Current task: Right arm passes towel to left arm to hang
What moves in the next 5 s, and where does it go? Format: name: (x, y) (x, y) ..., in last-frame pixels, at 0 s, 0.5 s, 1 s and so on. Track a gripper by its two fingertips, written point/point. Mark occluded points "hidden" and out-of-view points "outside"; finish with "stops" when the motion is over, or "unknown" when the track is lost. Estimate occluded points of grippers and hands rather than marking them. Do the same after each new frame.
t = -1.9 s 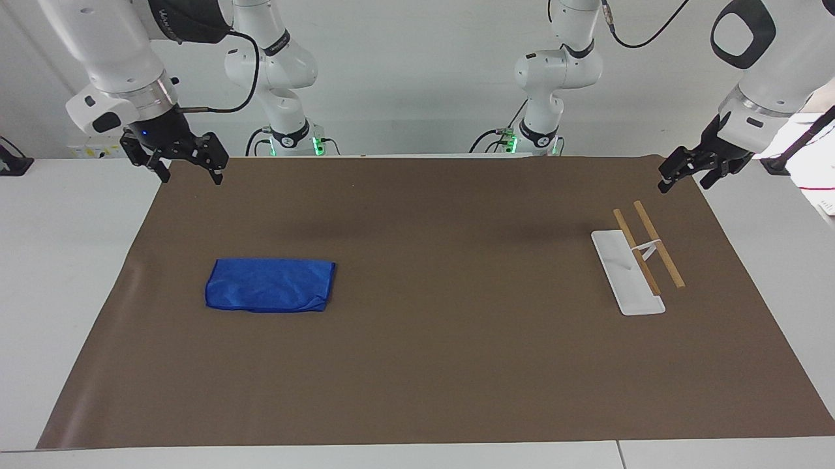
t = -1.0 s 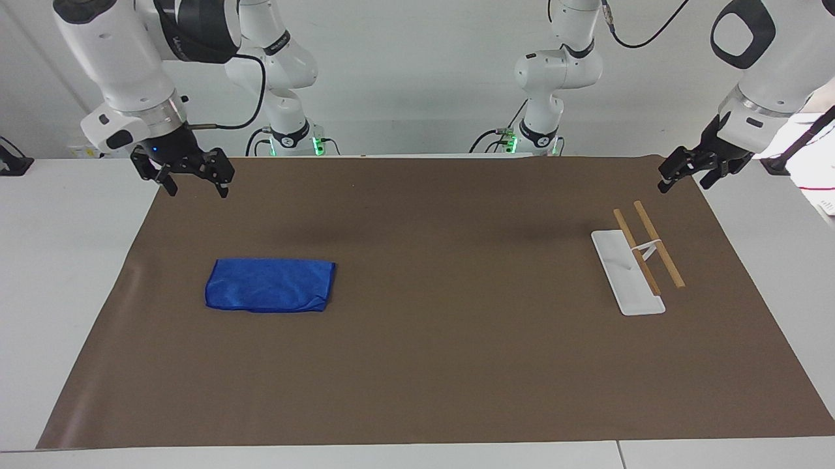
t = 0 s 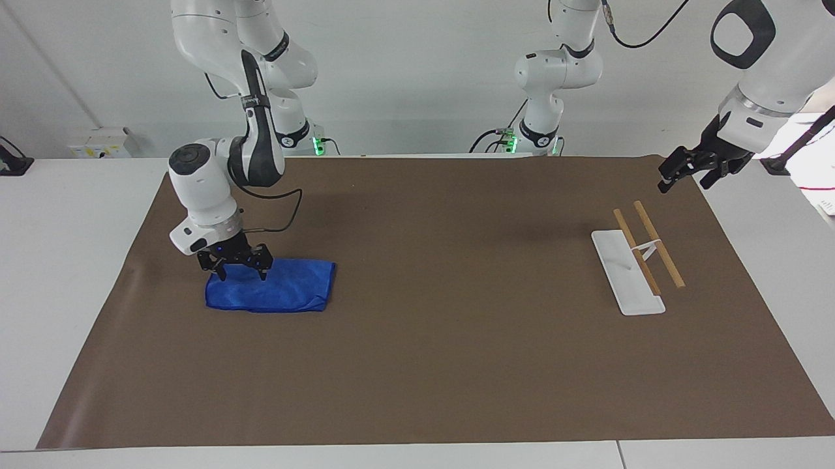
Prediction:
blue towel: (270, 285) (272, 286) (279, 287) (294, 280) (341, 254) (405, 246) (469, 232) (516, 225) (527, 220) (536, 218) (538, 216)
robot's left gripper: (665, 189)/(704, 185) (665, 189)/(704, 185) (665, 189)/(704, 185) (665, 189)/(704, 185) (665, 189)/(704, 185) (665, 189)/(704, 185) (665, 189)/(704, 185) (649, 189)/(690, 187) (609, 206)/(636, 193) (585, 238)/(579, 210) (573, 254)/(560, 222)
robot's right gripper: (226, 278)/(263, 277) (233, 291)/(261, 290) (252, 289)/(255, 289) (268, 275)/(271, 275) (327, 246)/(329, 246) (400, 241)/(402, 242) (463, 227)/(464, 228) (507, 219)/(509, 221) (519, 213)/(520, 214) (529, 210)/(530, 211) (531, 209)/(532, 210)

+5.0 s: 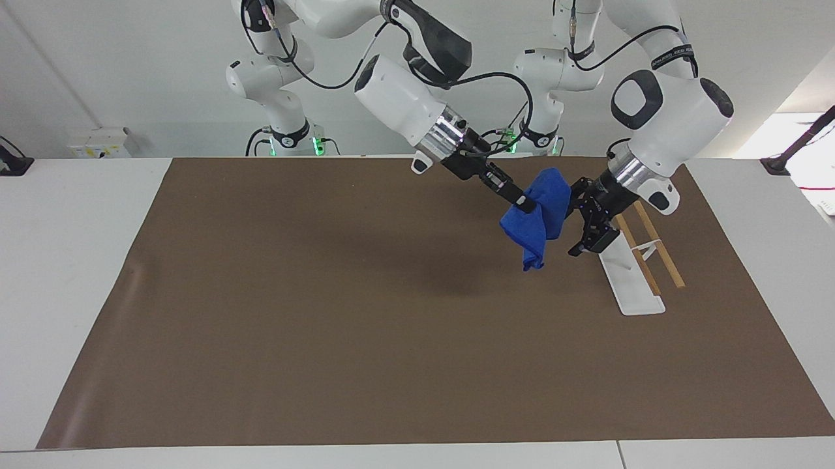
blue towel: (538, 216) (538, 216) (538, 216) (535, 224) (526, 250) (531, 267) (584, 259) (603, 263) (639, 259) (660, 254) (659, 254)
robot's left gripper: (574, 253)/(561, 221) (563, 256)/(550, 225) (551, 244)/(549, 242) (555, 245)/(554, 244) (556, 246)/(556, 246) (565, 249)/(565, 248) (612, 241)/(612, 240) (643, 244)/(643, 243) (690, 243)/(690, 242) (715, 241)/(716, 240) (717, 237)/(717, 237)
robot's right gripper: (531, 209)/(532, 210) (531, 209)/(532, 210) (530, 209)/(532, 210) (529, 210)/(530, 212) (496, 228)/(508, 236) (375, 276)/(407, 281) (266, 270)/(307, 274) (208, 217)/(253, 222) (172, 169)/(220, 175) (180, 173)/(228, 178) (184, 175)/(231, 181)

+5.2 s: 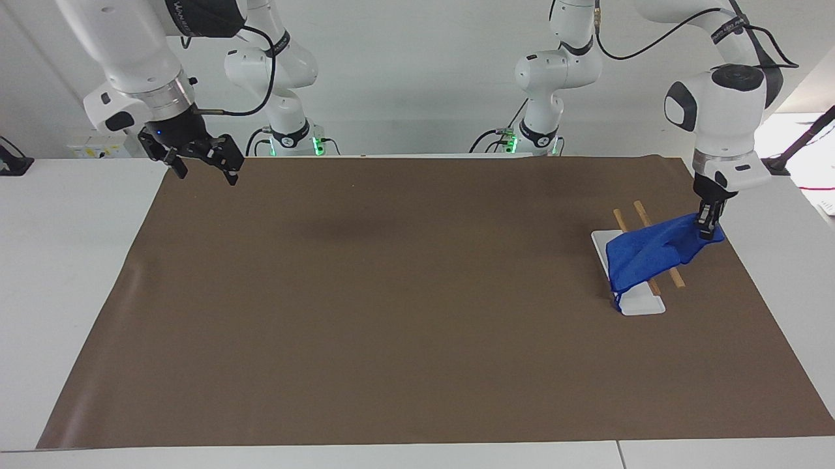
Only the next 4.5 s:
robot's left gripper: (709, 237)/(710, 237) (704, 239)/(705, 238) (708, 245)/(719, 224) (726, 256)/(738, 230) (672, 255)/(697, 233) (663, 211)/(702, 201) (661, 204)/(700, 197) (657, 179)/(699, 176) (634, 177)/(677, 178) (636, 177)/(679, 178)

